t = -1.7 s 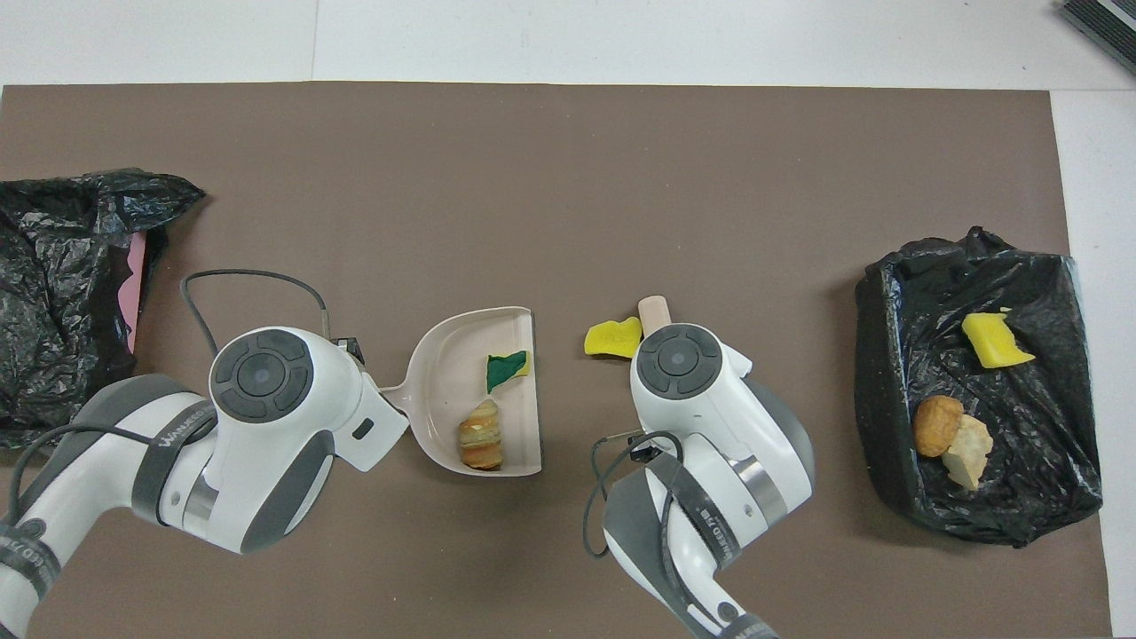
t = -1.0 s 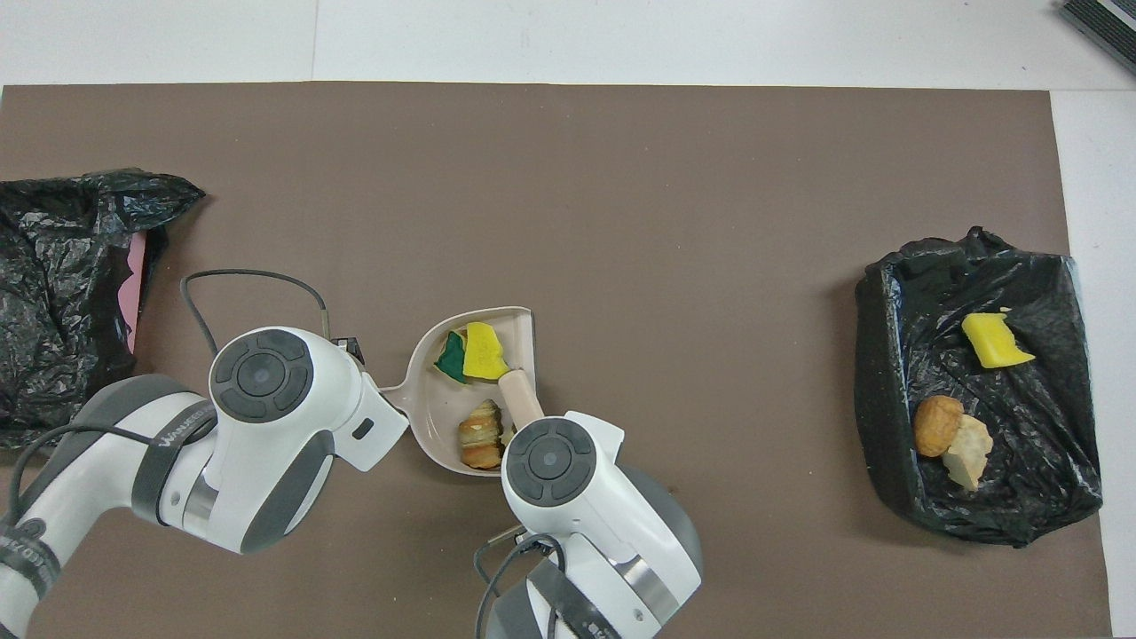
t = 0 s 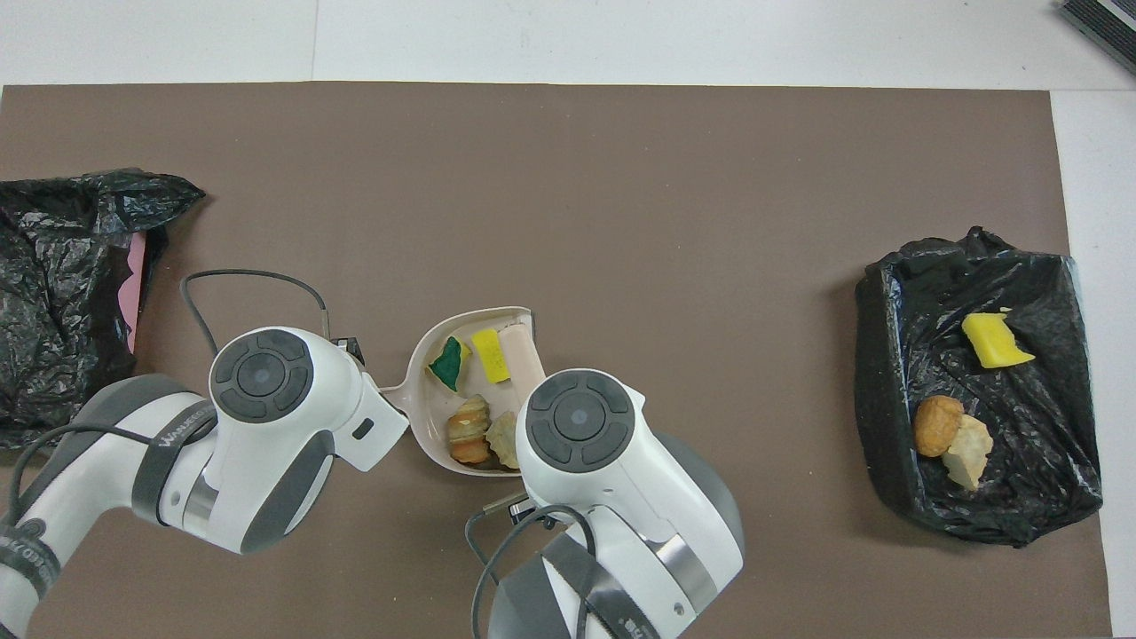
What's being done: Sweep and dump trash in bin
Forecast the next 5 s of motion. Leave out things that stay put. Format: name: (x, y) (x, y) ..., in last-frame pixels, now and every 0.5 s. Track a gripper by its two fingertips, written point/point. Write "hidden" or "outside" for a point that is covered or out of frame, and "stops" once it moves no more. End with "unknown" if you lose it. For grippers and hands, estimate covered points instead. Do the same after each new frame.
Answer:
beige dustpan: (456, 392) (456, 392) (453, 389) (425, 356) (362, 298) (265, 255) (149, 270) (60, 302) hidden hidden hidden
beige hand brush: (543, 405) (574, 420) (607, 469) (588, 528) (545, 551) (528, 550) stops
yellow sponge piece: (492, 355) (498, 355) (495, 351) (464, 318) (401, 259) (319, 216) (212, 233) (124, 261) hidden (4, 280) (4, 286)
green and yellow sponge piece: (447, 362) (447, 362) (444, 359) (414, 329) (351, 271) (263, 230) (159, 244) (71, 268) hidden hidden hidden
striped croissant piece: (469, 431) (469, 431) (466, 428) (439, 395) (378, 338) (290, 302) (177, 318) (83, 344) hidden hidden (27, 359)
pale bread chunk: (506, 440) (507, 440) (505, 436) (478, 402) (420, 347) (334, 309) (218, 330) (122, 362) hidden hidden hidden
robot's left gripper: (359, 410)/(358, 387) (359, 410)/(358, 387) (358, 409)/(357, 386) (330, 384)/(328, 361) (255, 325)/(252, 302) (156, 284)/(153, 258) (24, 292)/(24, 266) outside outside outside outside
robot's right gripper: (581, 499)/(561, 507) (603, 508)/(583, 515) (640, 558)/(620, 563) (608, 624)/(588, 626) outside outside outside (552, 634)/(495, 637) (637, 490)/(564, 485) (774, 374)/(696, 363) (927, 331)/(832, 318)

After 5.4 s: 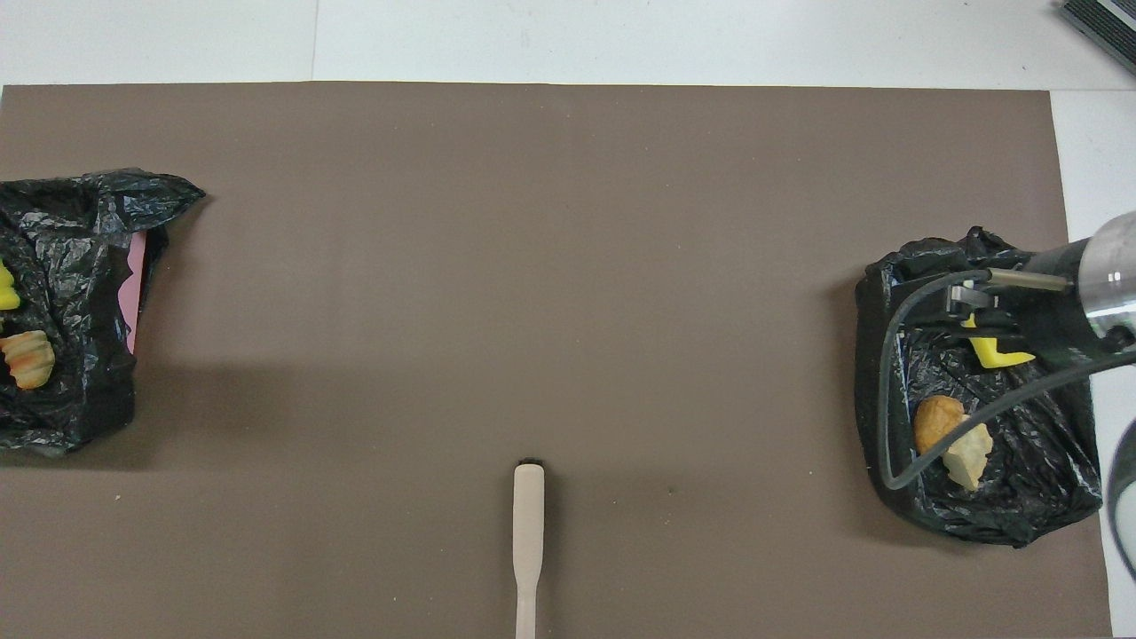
beige dustpan: hidden hidden hidden (71, 278) (198, 259) (314, 252) (426, 250) (516, 272) (528, 298) stops
robot's left gripper: outside outside outside outside (89, 337)/(64, 317) (239, 344)/(212, 332) (386, 347)/(359, 338) (500, 352)/(476, 347) (527, 366)/(491, 364) (472, 292)/(400, 293) (318, 234)/(241, 234)
robot's right gripper: (993, 338)/(891, 320) (1045, 330)/(937, 317) (1040, 328)/(933, 316) (1044, 328)/(937, 315) (1046, 328)/(939, 315) (1046, 328)/(939, 315) (1047, 329)/(939, 315) (1044, 329)/(937, 316) (1044, 328)/(937, 315) (1069, 325)/(961, 310) (1069, 325)/(961, 310)

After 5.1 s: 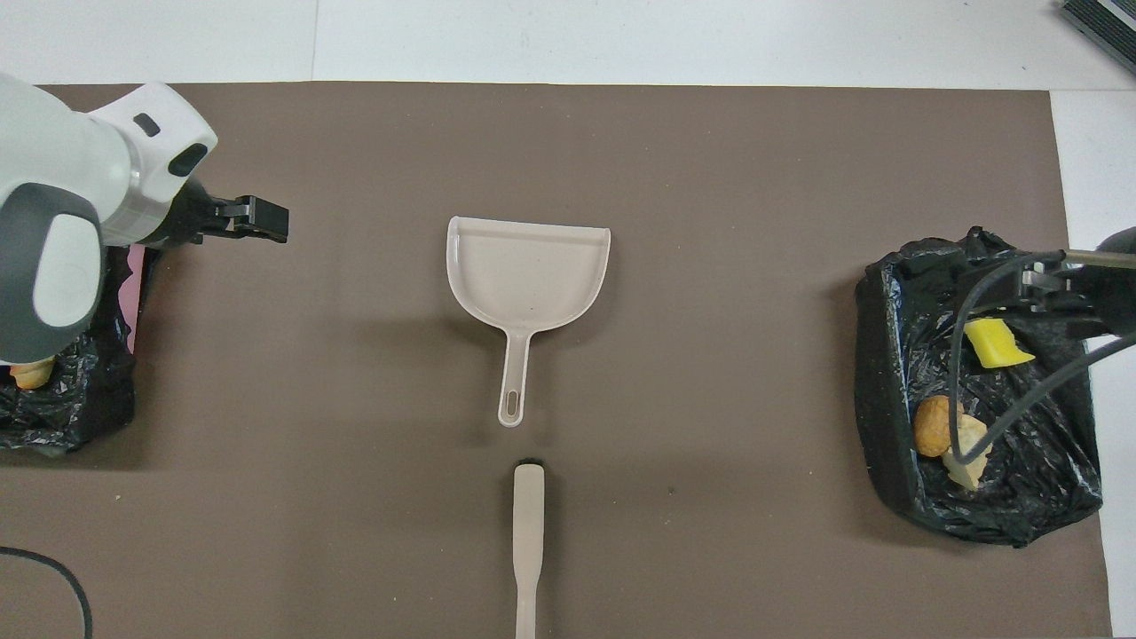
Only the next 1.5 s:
robot's left gripper: (284, 231)/(205, 232) (188, 253)/(100, 253) (161, 298)/(65, 294) (161, 304)/(63, 301)

